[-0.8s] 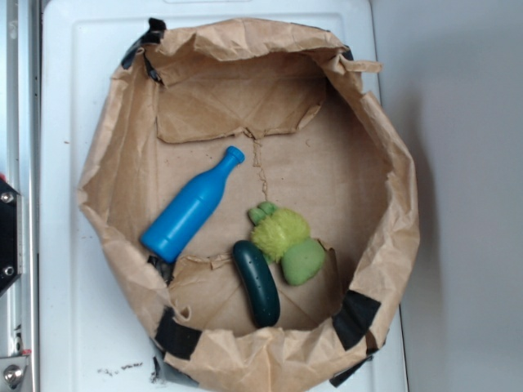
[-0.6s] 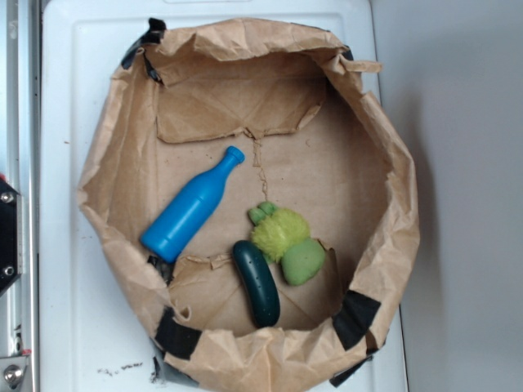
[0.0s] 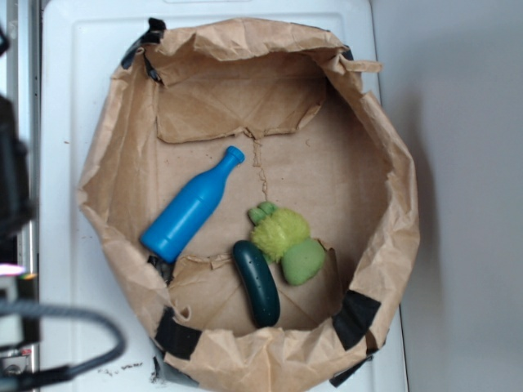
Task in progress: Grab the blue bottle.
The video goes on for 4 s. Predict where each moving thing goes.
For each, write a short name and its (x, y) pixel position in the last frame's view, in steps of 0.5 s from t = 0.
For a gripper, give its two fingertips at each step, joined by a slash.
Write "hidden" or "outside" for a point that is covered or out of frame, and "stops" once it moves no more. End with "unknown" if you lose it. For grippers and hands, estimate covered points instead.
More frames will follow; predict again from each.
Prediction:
blue plastic bottle: (190, 207) (190, 207) (190, 207) (190, 207) (190, 207) (190, 207) (183, 204) (178, 205) (183, 212)
black robot gripper: outside (175, 227)/(170, 167) (190, 220)/(186, 160) (197, 216)/(194, 157) (220, 226)/(201, 172) (228, 223)/(199, 174) (216, 216)/(181, 173) (210, 217)/(176, 178) (212, 215)/(187, 181)

